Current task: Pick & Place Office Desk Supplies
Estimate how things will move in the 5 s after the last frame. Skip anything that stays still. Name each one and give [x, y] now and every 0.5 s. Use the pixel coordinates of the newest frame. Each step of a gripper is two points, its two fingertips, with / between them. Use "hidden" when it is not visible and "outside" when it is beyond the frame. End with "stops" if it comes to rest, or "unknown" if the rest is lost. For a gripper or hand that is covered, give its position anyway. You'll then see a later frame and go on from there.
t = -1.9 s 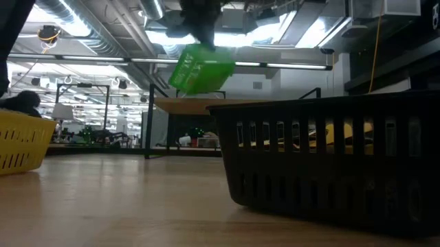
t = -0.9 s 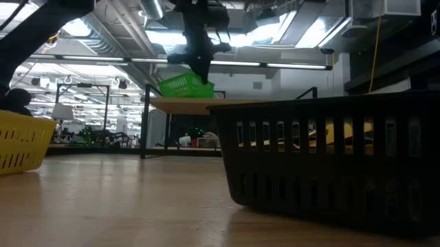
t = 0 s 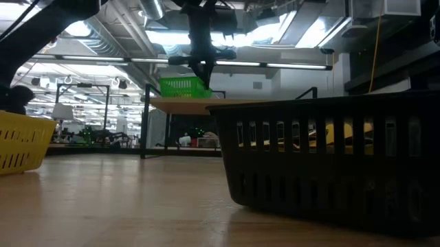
left gripper: [206, 89]/[208, 89] [201, 86]/[213, 89] [207, 67]/[220, 66] [235, 75]/[238, 75] [219, 87]/[221, 87] [210, 89]/[213, 89] [203, 93]/[206, 93] [223, 85]/[225, 85] [263, 20]/[267, 20] outside outside

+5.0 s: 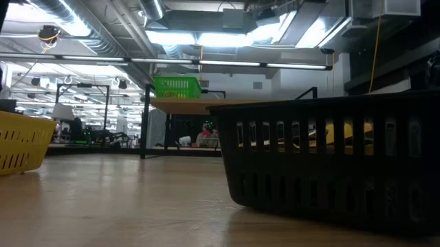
yellow plastic basket: [15, 142] [15, 142] [15, 142] [15, 142] [15, 142] [15, 142] [15, 142] [15, 142] [15, 142] [21, 132] [52, 81]

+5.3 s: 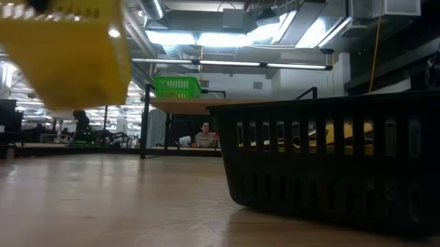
yellow plastic basket: [71, 50] [139, 21] [165, 28] [192, 35] [209, 46] [213, 61] [217, 77] [222, 80] [224, 81] [226, 86] [233, 87]
left gripper: [38, 12]/[42, 12] outside outside outside [204, 45]/[206, 46] [208, 63]/[210, 64] [212, 81]/[214, 82] [217, 85]/[219, 86] [220, 85]/[222, 86] [217, 86]/[220, 86] [227, 76]/[230, 77]

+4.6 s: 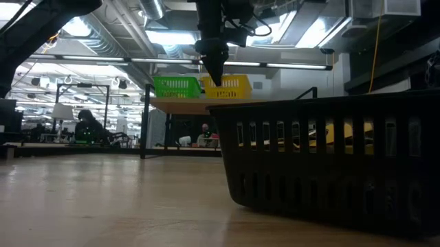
yellow plastic basket: [226, 87] [234, 87] [235, 89] [235, 89] [235, 89] [235, 89] [235, 89] [235, 89] [235, 89] [235, 89] [231, 88]
left gripper: [217, 86]/[219, 86] [230, 74]/[232, 74] [254, 50]/[256, 51] outside outside outside outside outside outside outside outside
right gripper: outside outside outside outside outside outside outside outside [258, 40]/[261, 41] [256, 68]/[259, 69] [251, 93]/[253, 94]

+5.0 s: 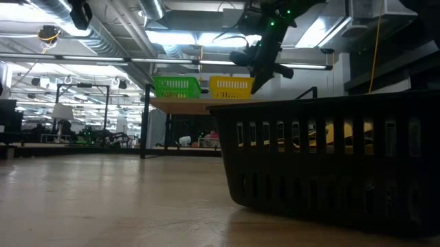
yellow plastic basket: [231, 88] [230, 88] [224, 88] [220, 88] stops
right gripper: [251, 93]/[253, 94] [252, 94]/[255, 94] [248, 89]/[251, 89] [245, 85]/[247, 86] [243, 84]/[246, 85] [243, 84]/[245, 85] [247, 86]/[250, 86] [245, 92]/[247, 93] [244, 97]/[246, 98] [249, 97]/[251, 98] outside

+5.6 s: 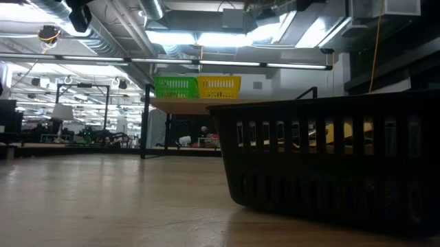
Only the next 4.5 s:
black plastic basket: [333, 159] [333, 159] [333, 159] [333, 159] [326, 158] [295, 153] [287, 120] [280, 55] [276, 19] [274, 26]
right gripper: outside [327, 64]/[339, 80] [318, 82]/[333, 102] [317, 101]/[330, 120] [320, 126]/[324, 128] [312, 117]/[316, 119] [297, 74]/[301, 75] outside outside [287, 8]/[290, 10]

